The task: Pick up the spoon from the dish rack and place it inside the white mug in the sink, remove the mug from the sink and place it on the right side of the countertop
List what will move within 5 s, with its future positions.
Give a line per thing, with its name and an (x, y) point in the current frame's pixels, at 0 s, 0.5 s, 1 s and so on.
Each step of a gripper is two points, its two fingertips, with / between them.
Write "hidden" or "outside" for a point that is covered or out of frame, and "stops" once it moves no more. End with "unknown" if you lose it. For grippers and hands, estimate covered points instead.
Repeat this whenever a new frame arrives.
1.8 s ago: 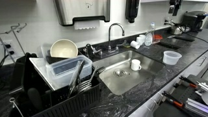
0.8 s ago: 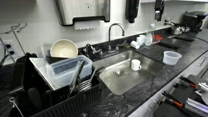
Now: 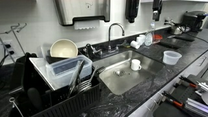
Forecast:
gripper: (156, 21)/(155, 20) (145, 26)/(144, 22) (132, 37)/(132, 35) (132, 36)/(132, 34) (122, 42)/(118, 40) (114, 47)/(105, 45) (113, 47)/(104, 45) (112, 54)/(103, 53) (106, 59)/(96, 60) (101, 64)/(91, 65) (99, 65)/(89, 66)

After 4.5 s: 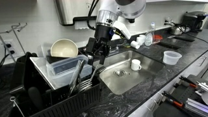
metal spoon: (91, 79) (91, 79) (91, 79) (91, 79) (91, 79) (91, 80) (88, 79) (86, 78) (87, 66) (88, 54) (101, 47)
gripper: (101, 64)/(91, 65) (99, 65)/(89, 66) (100, 67)/(90, 68) (100, 66)/(90, 68) (98, 68)/(92, 69) (97, 68)/(96, 68) (94, 67)/(93, 67) (90, 63)/(89, 63) (89, 48)/(88, 48) (89, 34)/(88, 34) (93, 21)/(93, 21)

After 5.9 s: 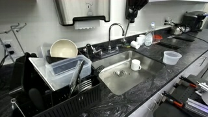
metal spoon: (126, 34) (136, 38) (136, 39) (139, 37) (144, 38) (144, 42) (143, 44) (142, 45) (141, 46) (138, 49) (136, 52)
gripper: (129, 17)/(129, 17) (138, 24)/(138, 25) (139, 25)/(138, 25) (141, 24)/(140, 24) (144, 26)/(144, 26) (144, 34)/(144, 34) (142, 36)/(142, 36) (142, 36)/(141, 36) (141, 37)/(141, 37) (138, 40)/(137, 40) (134, 44)/(134, 44)

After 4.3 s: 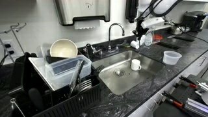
metal spoon: (139, 48) (136, 51) (136, 54) (135, 56) (135, 58) (134, 60) stops
gripper: (139, 40)/(138, 40) (135, 42)/(135, 42) (134, 47)/(134, 47) (134, 48)/(134, 48) (132, 51)/(132, 51) (132, 53)/(132, 53) (133, 51)/(131, 53) (134, 48)/(128, 52) (134, 48)/(128, 52) (136, 50)/(129, 54) (143, 59)/(135, 62)

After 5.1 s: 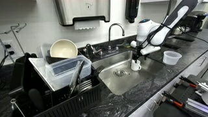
gripper: (144, 59)/(136, 62) (144, 59)/(136, 62) (144, 60)/(136, 63) (144, 63)/(136, 66) (141, 65)/(134, 68) (142, 67)/(135, 70) (141, 65)/(135, 68) (140, 69)/(137, 70) (139, 70)/(138, 70) (139, 69)/(138, 70) (136, 67)/(135, 67)

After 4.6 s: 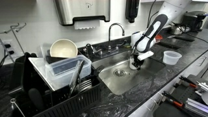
metal spoon: (132, 59) (133, 56) (133, 53) (134, 50) (139, 46) (142, 44) hidden hidden hidden hidden hidden
white mug: (135, 64) (135, 61) (135, 58) (135, 55) (141, 51) (145, 48) (149, 48) (150, 48) (150, 51) (151, 52) (152, 52)
gripper: (139, 69)/(138, 70) (135, 66)/(134, 66) (137, 64)/(136, 65) (139, 61)/(138, 61) (143, 56)/(142, 56) (148, 53)/(147, 53) (151, 52)/(149, 52) (151, 54)/(150, 53) (149, 55)/(148, 54) (150, 57)/(149, 57) (151, 57)/(150, 57)

